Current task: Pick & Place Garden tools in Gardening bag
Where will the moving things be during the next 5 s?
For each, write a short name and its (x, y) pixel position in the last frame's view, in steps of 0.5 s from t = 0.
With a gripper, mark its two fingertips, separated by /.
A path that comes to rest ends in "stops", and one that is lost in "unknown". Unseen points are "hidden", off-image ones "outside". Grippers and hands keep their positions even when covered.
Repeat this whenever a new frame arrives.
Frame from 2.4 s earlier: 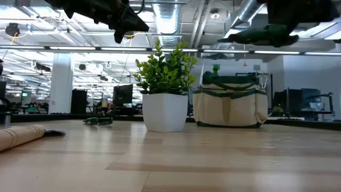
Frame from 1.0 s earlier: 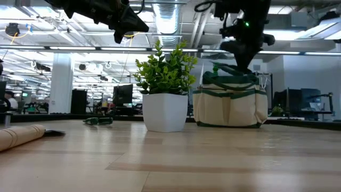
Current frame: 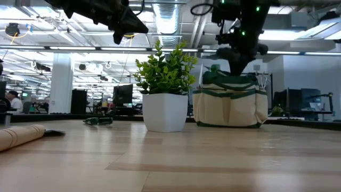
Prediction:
beige and green gardening bag: (230, 101) (231, 101) (232, 101) (233, 101) (233, 101) (233, 101) (233, 101) (233, 101) (233, 101) (235, 100) (247, 98)
robot's left gripper: (148, 31)/(148, 31) (147, 33)/(147, 33) (147, 33)/(147, 33) (147, 33)/(147, 33) (147, 34)/(147, 34) (146, 35)/(146, 35) (146, 35)/(146, 35) (146, 35)/(146, 35) (146, 36)/(146, 36) stops
robot's right gripper: (233, 78)/(233, 78) (241, 92)/(241, 92) (242, 94)/(245, 93) (233, 78)/(239, 75) (229, 57)/(231, 58) (233, 46)/(234, 48) (222, 63)/(225, 65) (222, 72)/(225, 73) (218, 78)/(220, 79) (223, 78)/(223, 78) (279, 80)/(279, 80)

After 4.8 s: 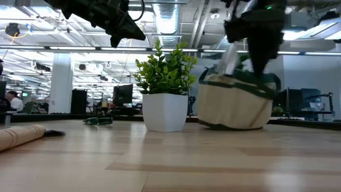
beige and green gardening bag: (237, 99) (261, 97) (272, 93) (280, 98) (278, 97) (277, 97) (276, 97) (276, 97) (276, 97) (265, 97) (241, 98)
robot's right gripper: (254, 80)/(254, 80) (300, 75)/(300, 75) (294, 55)/(294, 55) (305, 82)/(305, 82) (307, 69)/(305, 72) (300, 50)/(299, 55) (267, 36)/(267, 37) outside (336, 90)/(336, 90) (309, 93)/(309, 93) (273, 90)/(273, 90)

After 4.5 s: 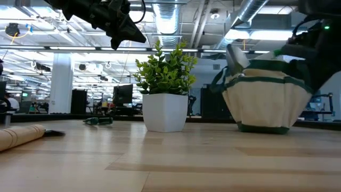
beige and green gardening bag: (265, 97) (241, 98) (236, 98) stops
robot's right gripper: (309, 93)/(309, 93) (273, 90)/(273, 90) (285, 92)/(285, 92) (255, 62)/(255, 62) (242, 57)/(242, 57) (232, 43)/(232, 43) (228, 47)/(228, 47) (201, 61)/(201, 61) (231, 76)/(231, 76) (222, 65)/(222, 65) (200, 68)/(200, 68)

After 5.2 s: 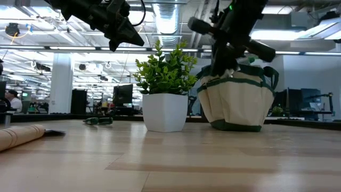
beige and green gardening bag: (236, 98) (241, 99) (245, 99) stops
robot's left gripper: (144, 44)/(144, 44) (143, 44)/(144, 44) (143, 45)/(143, 44) (143, 45)/(143, 45) (143, 45)/(143, 45) (129, 36)/(129, 36) (108, 38)/(108, 38) (108, 38)/(108, 38) (108, 38)/(108, 38) (108, 38)/(108, 38) (110, 45)/(110, 45)
robot's right gripper: (210, 75)/(210, 75) (242, 87)/(242, 87) (262, 85)/(262, 85) (269, 82)/(269, 82) (263, 67)/(263, 67) outside outside outside outside outside outside

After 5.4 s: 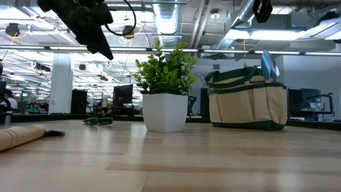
wooden-handled trowel: (26, 135) (26, 135) (26, 135) (26, 135) (26, 135) (26, 135) (26, 135) (26, 135) (25, 136) (25, 136) (25, 126)
robot's left gripper: (113, 58)/(113, 58) (110, 54)/(110, 54) (99, 44)/(99, 44) (60, 32)/(59, 32) (73, 34)/(73, 34) (41, 58)/(38, 57) (53, 88)/(23, 89) (42, 105)/(8, 107) (48, 125)/(14, 130) (42, 139)/(14, 143) (38, 137)/(30, 137)
robot's right gripper: outside outside outside outside (231, 0)/(231, 0) outside outside (236, 3)/(236, 3) stops

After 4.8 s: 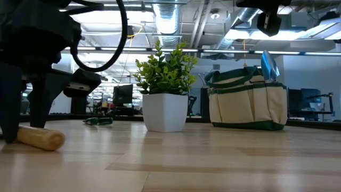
wooden-handled trowel: (27, 135) (22, 111) (93, 61) (119, 15) (138, 9) (151, 2) (151, 2) (150, 3) (151, 4) (154, 3) (154, 2)
robot's left gripper: (37, 139)/(28, 140) (43, 114)/(36, 113) (102, 64)/(99, 63) (129, 19)/(127, 16) (147, 11)/(146, 9) outside outside (156, 3)/(155, 0) (160, 6)/(159, 4) (162, 5)/(161, 3) (163, 4)/(162, 2)
robot's right gripper: (236, 4)/(236, 4) (236, 3)/(236, 3) outside outside outside outside outside outside/(184, 4) outside/(179, 8) outside/(179, 6) outside/(179, 3)

